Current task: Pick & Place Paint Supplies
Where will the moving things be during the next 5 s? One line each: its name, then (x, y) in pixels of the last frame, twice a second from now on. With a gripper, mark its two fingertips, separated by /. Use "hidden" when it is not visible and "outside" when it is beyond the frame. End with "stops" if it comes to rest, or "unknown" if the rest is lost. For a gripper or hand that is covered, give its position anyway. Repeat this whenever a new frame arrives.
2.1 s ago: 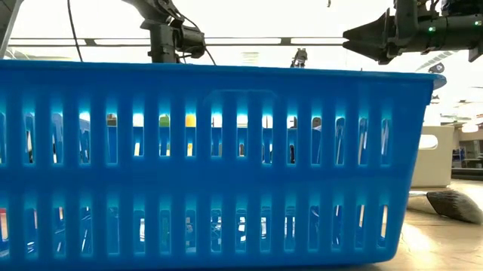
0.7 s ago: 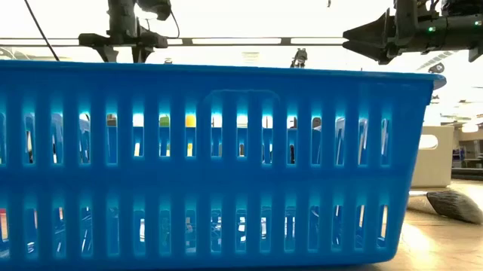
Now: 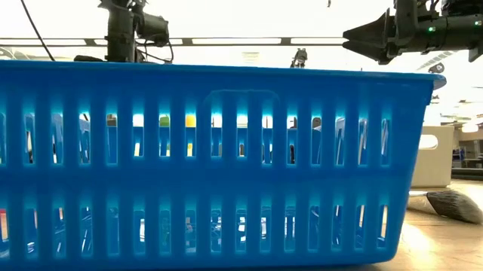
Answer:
robot's left gripper: (107, 95)/(130, 97) (109, 95)/(131, 97) (105, 95)/(134, 97) (99, 103)/(131, 107) (98, 116)/(131, 121) (103, 118)/(128, 121) (110, 119)/(121, 120) (112, 119)/(121, 120) (108, 120)/(129, 121) (97, 119)/(127, 122) (91, 118)/(121, 122)

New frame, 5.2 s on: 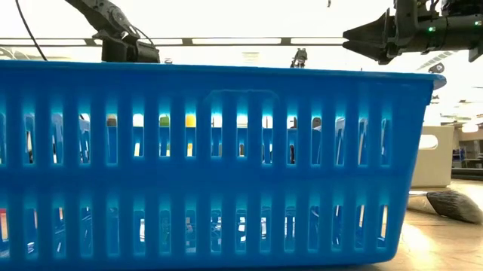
red paint bottle with white cap: hidden hidden hidden hidden hidden hidden hidden (138, 118) (138, 110) (137, 127) (137, 140)
robot's left gripper: (93, 118)/(122, 122) (96, 119)/(125, 122) (102, 119)/(119, 121) (102, 120)/(120, 122) (102, 120)/(120, 122) (101, 118)/(120, 120) (114, 93)/(132, 94) (120, 70)/(139, 70) (123, 69)/(144, 69) (119, 95)/(141, 95) (117, 111)/(139, 111)

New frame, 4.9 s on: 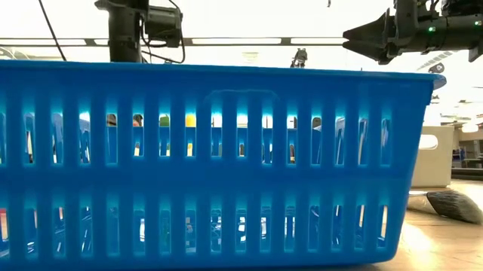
robot's left gripper: (117, 109)/(139, 110) (120, 112)/(144, 111) (115, 112)/(148, 112) (116, 110)/(149, 109) (132, 88)/(163, 85) (136, 78)/(168, 71) (145, 70)/(176, 58) (158, 97)/(189, 86) (164, 117)/(192, 112) (171, 118)/(202, 111) (166, 148)/(199, 147)

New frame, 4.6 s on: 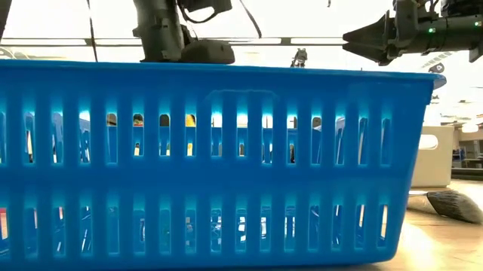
robot's left gripper: (169, 124)/(201, 117) (168, 150)/(200, 149) (173, 156)/(205, 156) (171, 161)/(203, 162) (167, 176)/(199, 177) (178, 176)/(188, 176) (184, 176)/(184, 176) (184, 171)/(184, 171) (212, 135)/(212, 135) (257, 84)/(258, 84) (283, 62)/(283, 62)

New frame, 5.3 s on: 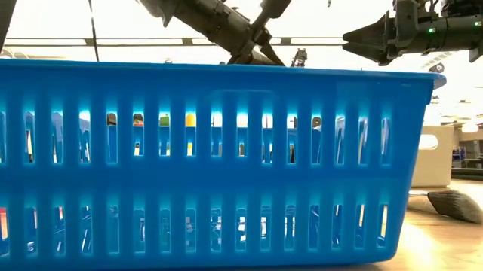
robot's left gripper: (286, 58)/(286, 57) (302, 72)/(302, 72) (335, 76)/(335, 76) (345, 106)/(345, 106) (339, 123)/(339, 123) (340, 126)/(340, 126) (350, 110)/(350, 110) (349, 120)/(349, 120) (346, 123)/(346, 123) (344, 125)/(347, 120) (344, 125)/(348, 118)

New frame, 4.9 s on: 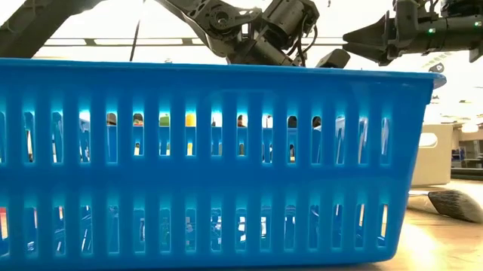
robot's left gripper: (344, 125)/(348, 118) (331, 110)/(336, 103) (299, 67)/(306, 61) (282, 48)/(287, 43) (213, 8)/(212, 2) outside (183, 12)/(181, 6) (183, 15)/(181, 8) (177, 39)/(174, 33) stops
robot's right gripper: (342, 39)/(341, 47) (342, 39)/(341, 47) (342, 39)/(341, 47) (342, 39)/(341, 47) (342, 39)/(341, 47) (342, 39)/(341, 47) (342, 39)/(341, 47) (342, 39)/(341, 47) (342, 39)/(341, 47) (342, 39)/(341, 47) (343, 24)/(343, 38)

